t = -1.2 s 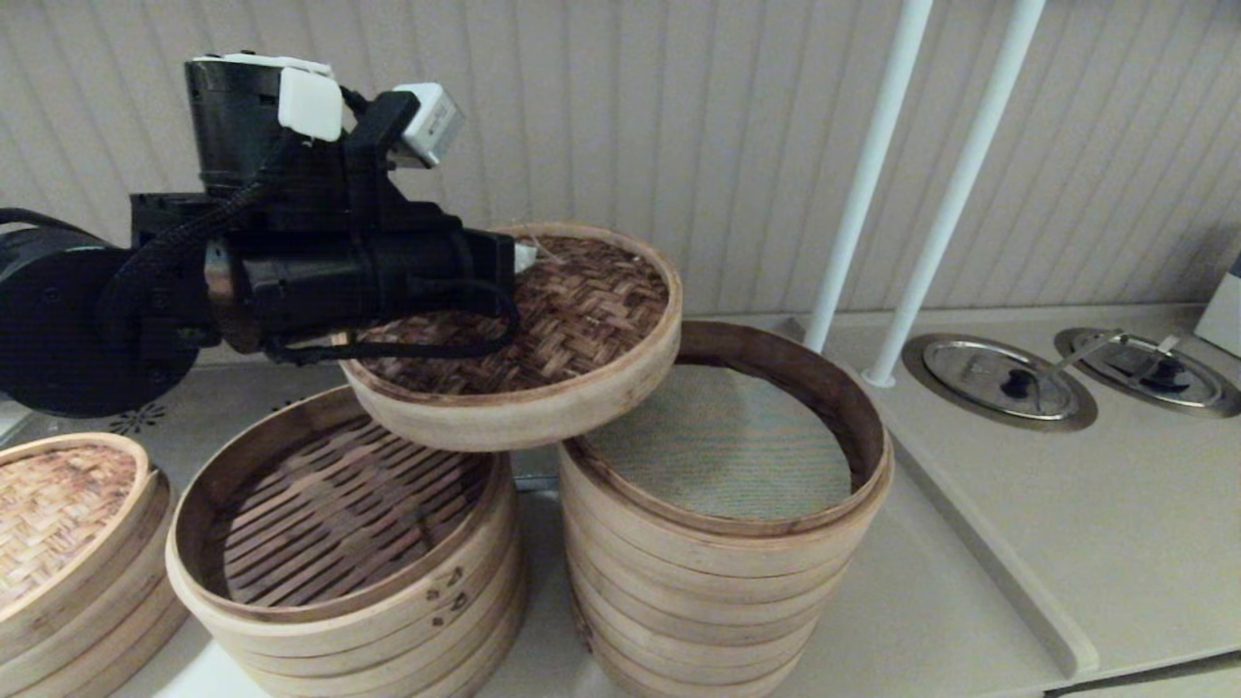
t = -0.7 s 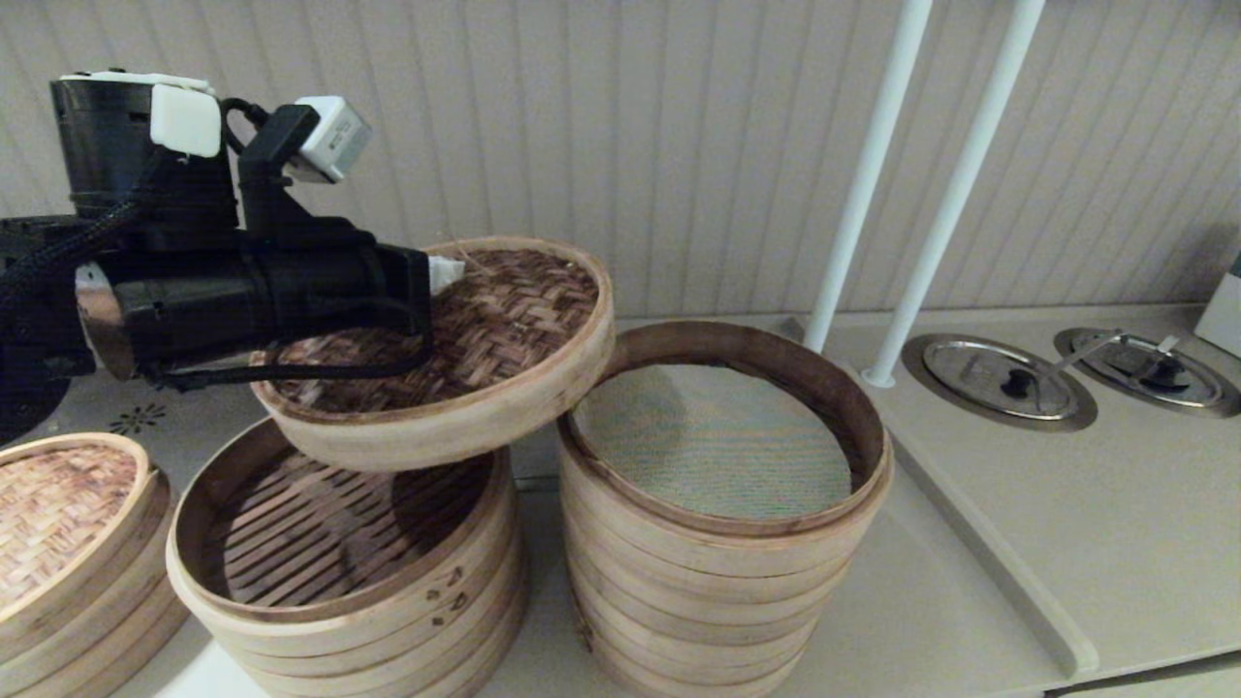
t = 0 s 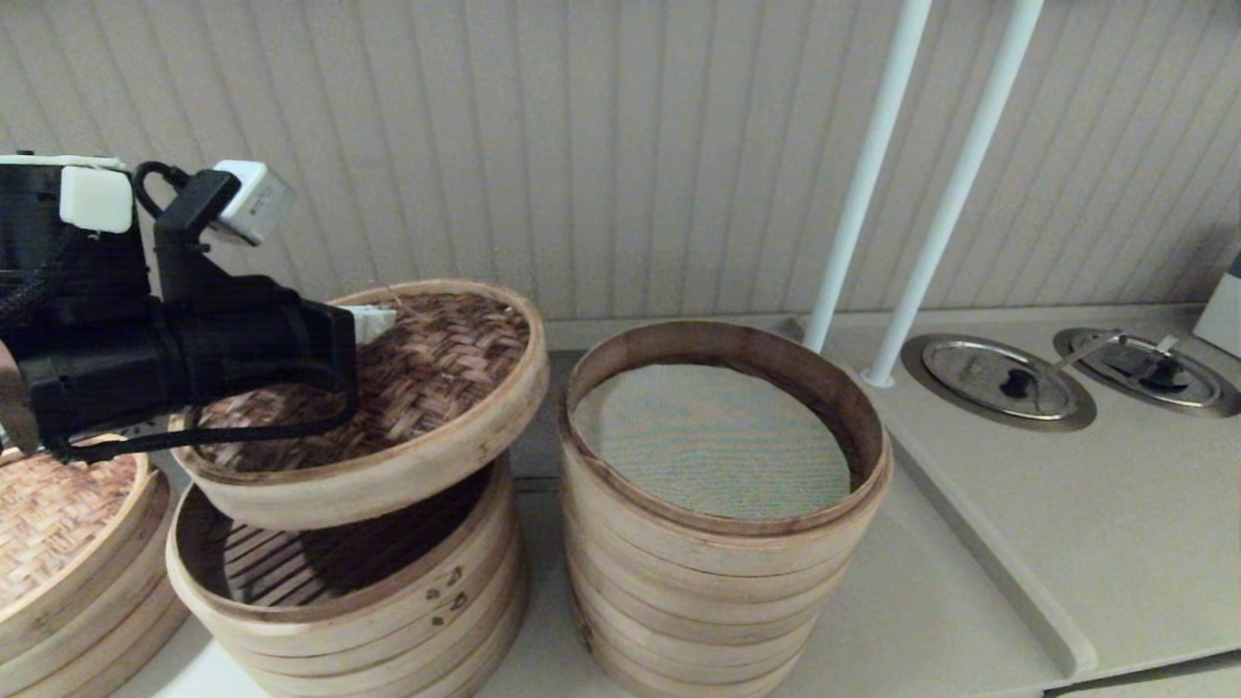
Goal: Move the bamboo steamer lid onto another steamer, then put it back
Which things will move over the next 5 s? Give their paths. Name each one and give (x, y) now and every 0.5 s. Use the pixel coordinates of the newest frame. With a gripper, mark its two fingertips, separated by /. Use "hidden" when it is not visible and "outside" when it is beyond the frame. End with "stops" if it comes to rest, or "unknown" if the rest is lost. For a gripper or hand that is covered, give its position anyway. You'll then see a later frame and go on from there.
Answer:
dark woven bamboo steamer lid: (363, 396) (332, 430) (332, 455) (332, 472) (329, 477) stops
robot's left gripper: (386, 309)/(388, 310) (361, 345)/(363, 345) (361, 376)/(363, 377) (359, 387)/(362, 388) (361, 397)/(363, 398) (357, 409)/(360, 410) (361, 413)/(363, 414) (340, 399)/(382, 413) (283, 349)/(366, 373) (170, 371)/(231, 393) (97, 550)/(99, 551)

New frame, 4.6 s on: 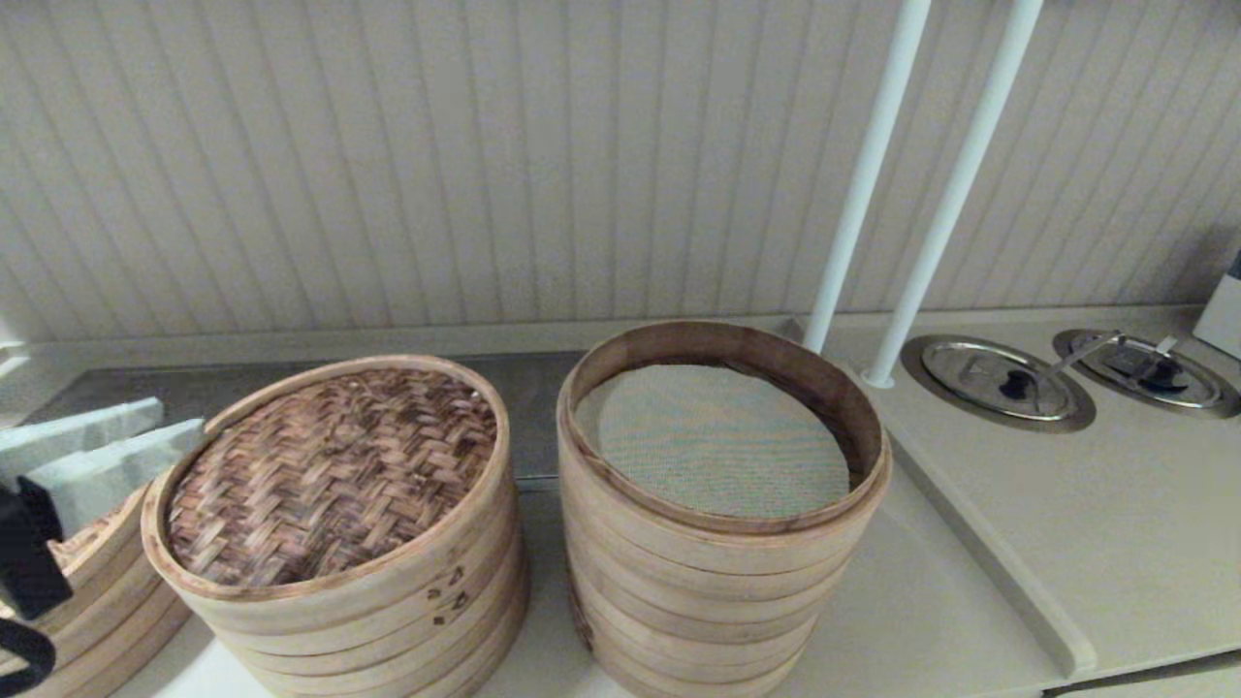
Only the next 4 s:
robot's left gripper: (157, 404)/(193, 417) (79, 591)/(81, 592) outside outside outside outside stops

